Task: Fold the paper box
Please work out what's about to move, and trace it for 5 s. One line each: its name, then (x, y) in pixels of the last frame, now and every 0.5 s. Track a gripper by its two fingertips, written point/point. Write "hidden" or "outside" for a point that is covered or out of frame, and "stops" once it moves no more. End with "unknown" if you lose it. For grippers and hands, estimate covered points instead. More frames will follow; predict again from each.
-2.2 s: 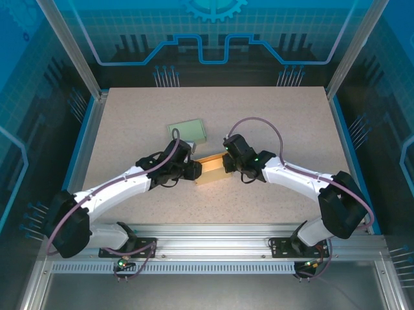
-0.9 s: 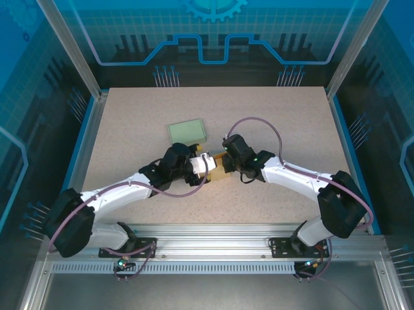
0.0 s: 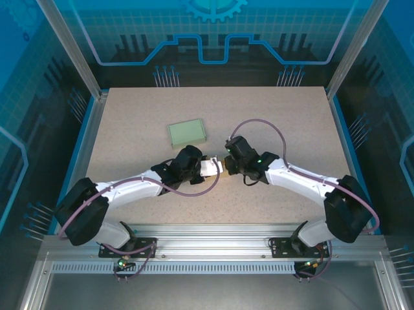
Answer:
robot's left gripper: (208, 162)/(209, 168) (209, 161)/(211, 166) (211, 159)/(212, 164) (210, 159)/(212, 164) (201, 137)/(211, 151) (197, 146)/(208, 155) (185, 155)/(198, 157) (190, 160)/(199, 161) (194, 162)/(198, 162) (188, 173)/(190, 173) (186, 145)/(202, 152)
robot's right gripper: (229, 162)/(234, 161) (237, 162)/(247, 161) (231, 151)/(241, 151) (231, 153)/(237, 153) stops

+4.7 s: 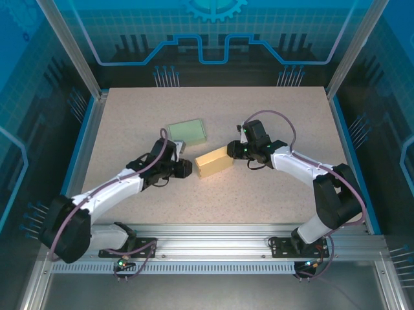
yellow paper box: (215, 162) (215, 162) (214, 161) (218, 156) (230, 143) (237, 135) stops
robot's left gripper: (184, 167)/(190, 167) (197, 147)/(211, 160) (204, 151)/(213, 165) (209, 152)/(213, 162) (222, 139)/(225, 149) (229, 131)/(232, 150) (222, 135)/(229, 156) (141, 143)/(167, 147) (117, 159)/(143, 157) (134, 154)/(157, 154) (132, 141)/(154, 140)
robot's right gripper: (230, 151)/(234, 151) (229, 151)/(234, 151) (229, 150)/(234, 151) (234, 157)/(247, 158) (270, 154)/(296, 157) (281, 162)/(307, 166) (279, 160)/(305, 161) (272, 164)/(298, 161) (281, 160)/(306, 160) (280, 156)/(303, 156) (275, 153)/(298, 151)

